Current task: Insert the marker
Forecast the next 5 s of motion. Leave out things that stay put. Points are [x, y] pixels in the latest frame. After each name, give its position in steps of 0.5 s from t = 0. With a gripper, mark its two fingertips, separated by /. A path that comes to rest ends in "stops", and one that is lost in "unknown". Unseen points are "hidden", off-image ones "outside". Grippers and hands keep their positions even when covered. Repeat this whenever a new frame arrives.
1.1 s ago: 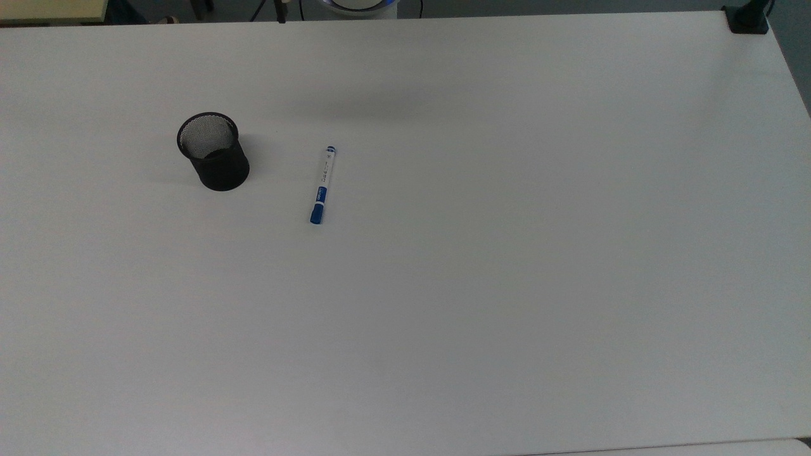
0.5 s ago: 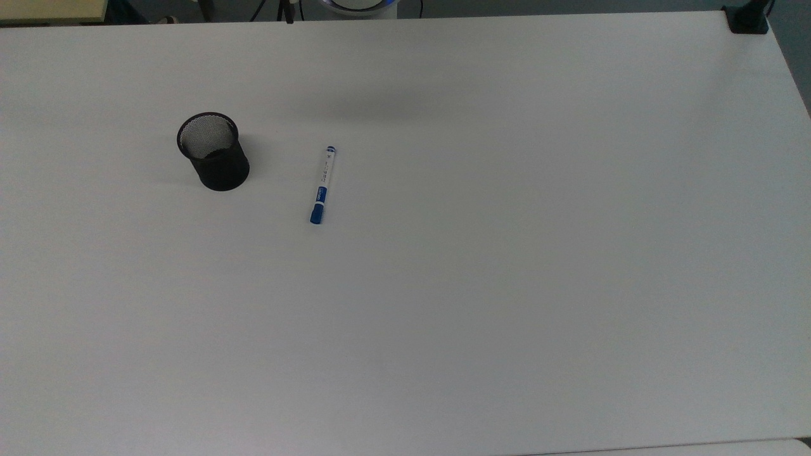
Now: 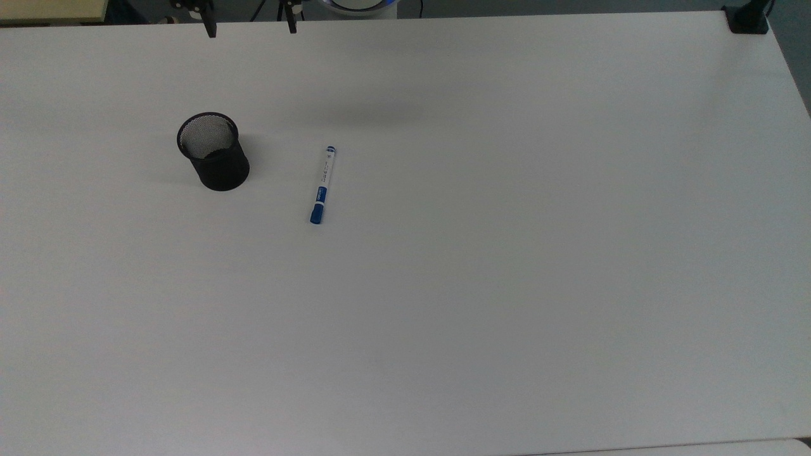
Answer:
blue and white marker: [323, 185] [323, 185] [323, 185] [323, 185] [315, 180] [273, 146] [212, 109] [187, 124] [195, 143] [211, 150] [216, 151]
gripper: [217, 35]/[290, 31] [237, 116]/[306, 113] [276, 177]/[335, 182] [291, 208]/[336, 217] [306, 221]/[317, 224] [254, 187]/[266, 191] [188, 135]/[202, 138] [155, 151]/[169, 155] [165, 170]/[179, 173] [174, 176]/[191, 180] [128, 127]/[194, 146]

